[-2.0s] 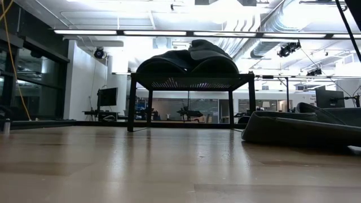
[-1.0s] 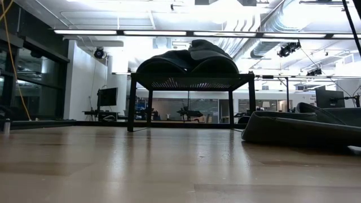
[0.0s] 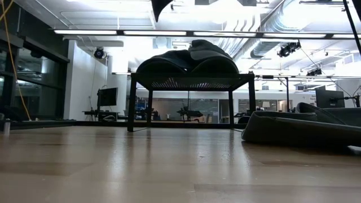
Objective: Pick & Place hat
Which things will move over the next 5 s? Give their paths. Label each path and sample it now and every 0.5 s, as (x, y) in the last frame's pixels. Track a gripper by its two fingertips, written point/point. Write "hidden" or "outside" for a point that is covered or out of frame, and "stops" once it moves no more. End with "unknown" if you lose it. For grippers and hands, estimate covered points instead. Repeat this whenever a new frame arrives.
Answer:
black baseball cap: (160, 6) (162, 7) (155, 5) (150, 4) (149, 4) (150, 4) (132, 4) (149, 14) (157, 25) (161, 30) (166, 33)
robot's left gripper: outside outside outside outside outside outside outside outside (152, 2)/(152, 2) (154, 9)/(154, 9) (164, 18)/(164, 18)

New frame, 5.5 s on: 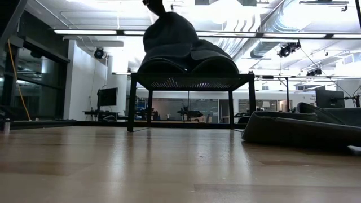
black baseball cap: (170, 36) (170, 41) (171, 43) stops
robot's left gripper: (167, 21)/(167, 21) (169, 31)/(169, 31) (172, 38)/(172, 37) (172, 30)/(173, 28) (171, 6)/(173, 4) outside outside outside outside stops
robot's right gripper: outside outside outside outside outside (241, 17)/(244, 21) (278, 48)/(284, 52) (291, 97)/(308, 102) (294, 115)/(315, 124) (315, 118)/(316, 119) (269, 27)/(269, 27)

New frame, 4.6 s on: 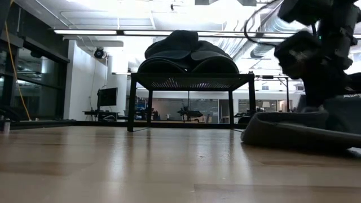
robot's right gripper: (313, 113)/(314, 114) outside outside outside outside outside outside outside outside outside outside

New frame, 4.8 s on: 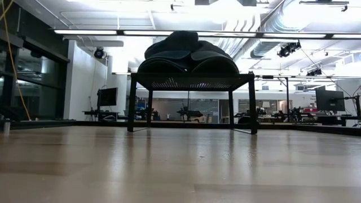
gray baseball cap: hidden hidden hidden hidden hidden (225, 1) (223, 5) (210, 13) (215, 19) (216, 25) (216, 31)
robot's right gripper: outside outside outside outside outside outside outside outside outside outside (222, 14)/(222, 14)

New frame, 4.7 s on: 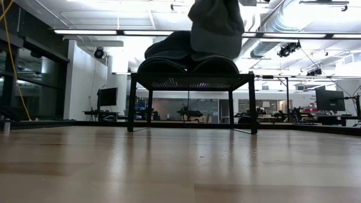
gray baseball cap: (217, 27) (215, 33) (214, 37) (212, 38) (210, 40) (210, 40) (211, 39) (211, 39) (212, 42) stops
robot's right gripper: (226, 4)/(226, 4) (223, 19)/(223, 19) (223, 27)/(223, 27) (218, 42)/(218, 42) (214, 40)/(217, 42) (213, 34)/(220, 39) (213, 23)/(220, 30) (213, 22)/(219, 27) (213, 22)/(218, 24) outside/(222, 2) outside

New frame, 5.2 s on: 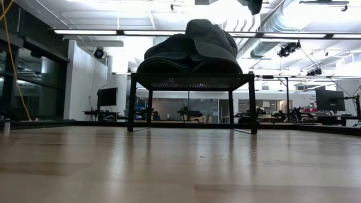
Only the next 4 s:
robot's left gripper: outside outside (82, 23)/(78, 12) (94, 37)/(91, 27) (96, 46)/(94, 37) stops
robot's right gripper: outside outside/(255, 8) (287, 8)/(279, 25) (286, 13)/(279, 28) (283, 15)/(276, 29) (288, 5)/(277, 20) (283, 47)/(275, 58) (281, 62)/(276, 73) (281, 62)/(276, 73)

